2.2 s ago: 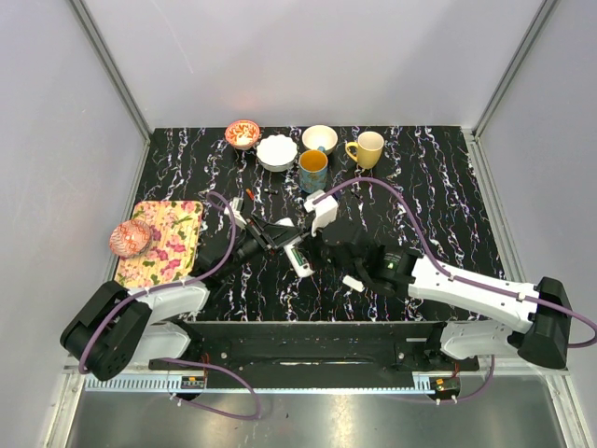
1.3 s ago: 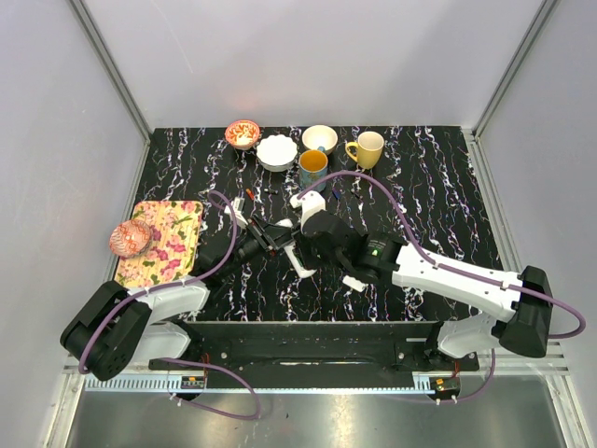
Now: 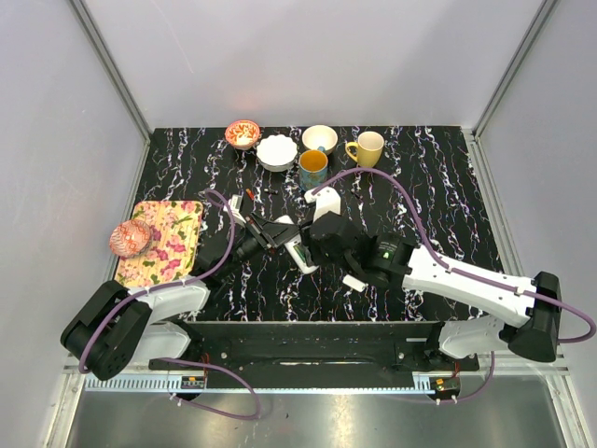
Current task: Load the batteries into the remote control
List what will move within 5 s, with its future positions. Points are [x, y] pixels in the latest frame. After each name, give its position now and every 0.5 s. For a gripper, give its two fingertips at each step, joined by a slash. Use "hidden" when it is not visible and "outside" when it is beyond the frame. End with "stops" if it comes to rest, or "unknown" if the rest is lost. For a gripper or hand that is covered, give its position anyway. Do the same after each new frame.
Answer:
robot's right gripper: [302, 246]/[317, 239] [303, 246]/[318, 239] [299, 254]/[309, 247] [305, 252]/[307, 251] [304, 254]/[308, 251] [307, 251]/[307, 251] [308, 245]/[308, 245] [304, 248]/[315, 242] [307, 256]/[314, 252] stops

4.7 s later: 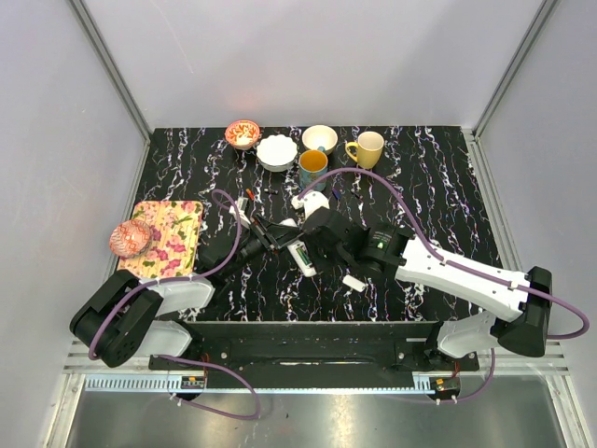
robot's right gripper: [311, 255]/[311, 255] [313, 251]/[313, 251] [311, 246]/[311, 246] [310, 246]/[310, 246] [308, 249]/[312, 247] [304, 249]/[318, 243] [312, 238]/[336, 230] [311, 235]/[333, 238] [304, 238]/[319, 245] [304, 236]/[317, 245] [304, 237]/[314, 245]

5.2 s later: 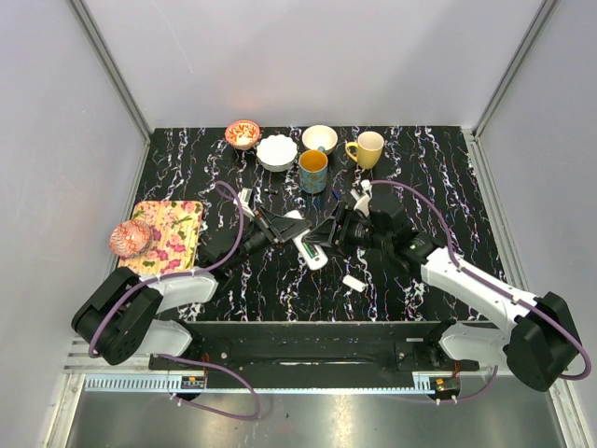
white remote control: [306, 240] [307, 240] [308, 239] [307, 236] [308, 237] [305, 242] [292, 257] [289, 261] [286, 265] stops
green battery: [311, 249] [312, 250] [312, 249] [311, 246] [312, 247] [308, 251] [296, 266] [293, 270] [290, 275] stops
robot's left gripper: [311, 223]/[311, 222] [312, 223]/[312, 222] [313, 223]/[313, 221] [312, 219]/[312, 217] [315, 221]/[314, 219] [314, 223]/[314, 221] [298, 242]/[299, 241] [291, 249]/[292, 248] stops
robot's right gripper: [304, 238]/[313, 246] [306, 240]/[313, 246] [306, 240]/[314, 247] [302, 232]/[315, 240] [304, 250]/[312, 252] [304, 242]/[322, 244] [345, 249]/[370, 249] [341, 281]/[367, 275] [346, 285]/[368, 278] [348, 285]/[364, 281] [339, 275]/[358, 274]

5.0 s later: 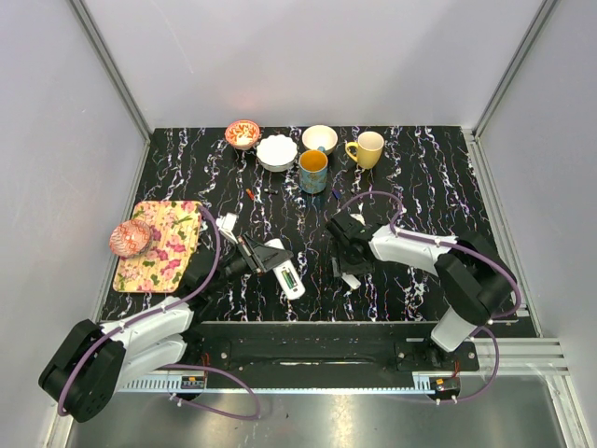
white battery cover: [350, 279] [350, 279] [349, 282] [349, 282] [349, 282] [350, 280] [343, 275] [335, 271] [329, 268] stops
robot's right gripper: [339, 275]/[358, 274] [337, 279]/[355, 276] [344, 293]/[360, 289] [343, 293]/[363, 286] [343, 292]/[362, 286] [346, 289]/[363, 285] [352, 287]/[360, 285] [322, 276]/[337, 277] [329, 273]/[347, 269] [325, 274]/[343, 265] [327, 270]/[341, 260]

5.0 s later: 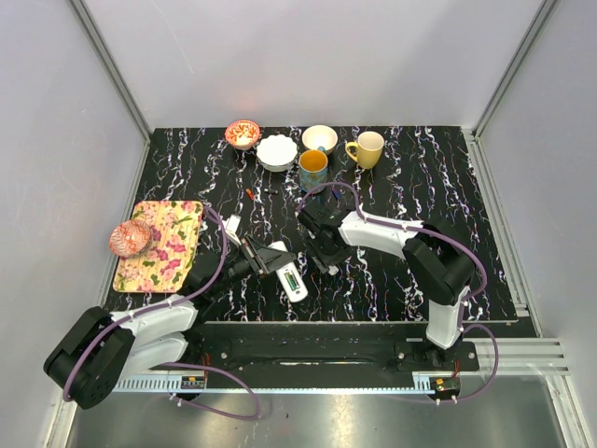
white remote control: [288, 272] [288, 272] [288, 272] [289, 270] [289, 269] [290, 268] [295, 263] [304, 255] [310, 251] [313, 250] [315, 252]
white battery cover: [329, 265] [329, 265] [328, 266] [327, 266] [326, 267] [327, 267] [331, 262] [337, 254] [332, 255] [323, 257] [323, 260]
green battery: [292, 281] [292, 281] [292, 281] [292, 279] [293, 278] [294, 277] [299, 272] [309, 263] [315, 259] [319, 259] hidden
robot's left gripper: [295, 256]/[295, 255] [294, 256]/[295, 255] [294, 257]/[295, 255] [296, 254]/[297, 253] [296, 253]/[297, 252] [296, 253]/[297, 252] [297, 252]/[298, 250] [308, 240]/[309, 238] [317, 234]/[319, 232] stops
robot's right gripper: [327, 270]/[341, 261] [324, 275]/[337, 266] [328, 272]/[334, 269] [326, 271]/[333, 269] [320, 273]/[334, 269] [326, 271]/[333, 270] [338, 274]/[345, 272] [339, 248]/[347, 245] [327, 258]/[335, 255] [324, 264]/[331, 261] [324, 263]/[331, 260]

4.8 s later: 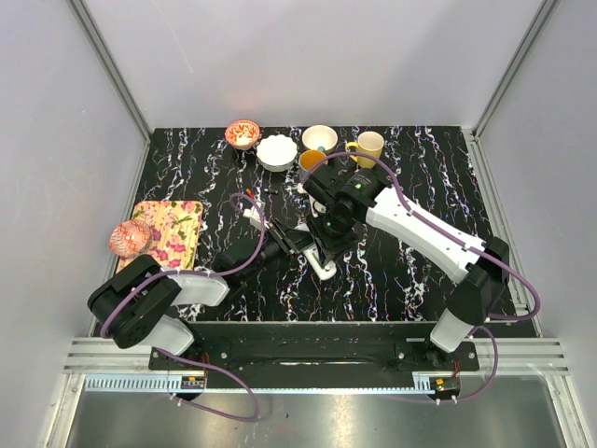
robot's right gripper: [324, 263]/[331, 260] [323, 263]/[330, 259] [323, 263]/[331, 260] [324, 265]/[331, 261] [324, 265]/[331, 261] [324, 265]/[331, 262] [323, 265]/[333, 260] [322, 265]/[334, 259] [319, 265]/[338, 255] [310, 261]/[335, 250] [325, 248]/[353, 240]

